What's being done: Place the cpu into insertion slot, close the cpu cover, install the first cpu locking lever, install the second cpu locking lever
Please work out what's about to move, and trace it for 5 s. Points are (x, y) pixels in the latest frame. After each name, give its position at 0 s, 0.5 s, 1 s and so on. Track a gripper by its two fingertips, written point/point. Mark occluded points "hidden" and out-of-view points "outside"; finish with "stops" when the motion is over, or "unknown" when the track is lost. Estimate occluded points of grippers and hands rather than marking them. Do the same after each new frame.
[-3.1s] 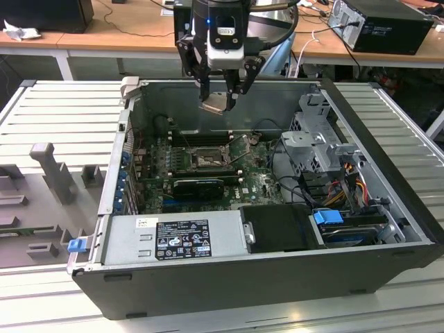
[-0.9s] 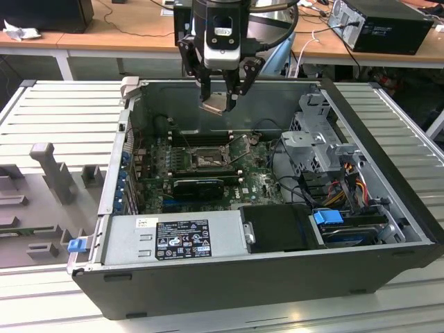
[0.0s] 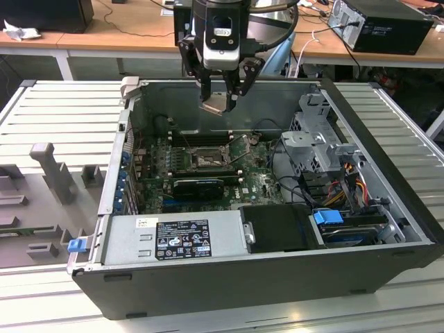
silver CPU chip: (217, 104) (217, 104) (218, 105) (218, 105) (218, 106) (219, 107) (219, 108) (219, 109) (219, 110) stops
gripper: (229, 111)/(208, 102) (229, 111)/(208, 102) (229, 112)/(208, 103) (229, 113)/(209, 104) (229, 115)/(210, 105) (229, 116)/(212, 105) (229, 117)/(213, 105) (228, 117)/(214, 105) (228, 118)/(215, 105) (228, 120)/(216, 106) (227, 122)/(217, 108)

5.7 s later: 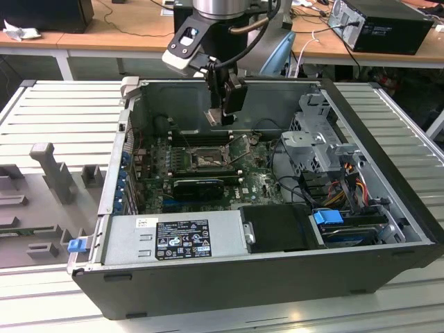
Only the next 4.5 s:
silver CPU chip: (220, 116) (220, 118) (221, 119) (221, 119) (221, 121) (220, 123) (219, 126) (219, 128) (219, 130) (218, 132)
gripper: (226, 125)/(218, 111) (225, 127)/(218, 113) (225, 129)/(219, 114) (224, 130)/(219, 115) (223, 131)/(220, 116) (221, 134)/(219, 119) (222, 136)/(218, 121) (221, 139)/(217, 124) stops

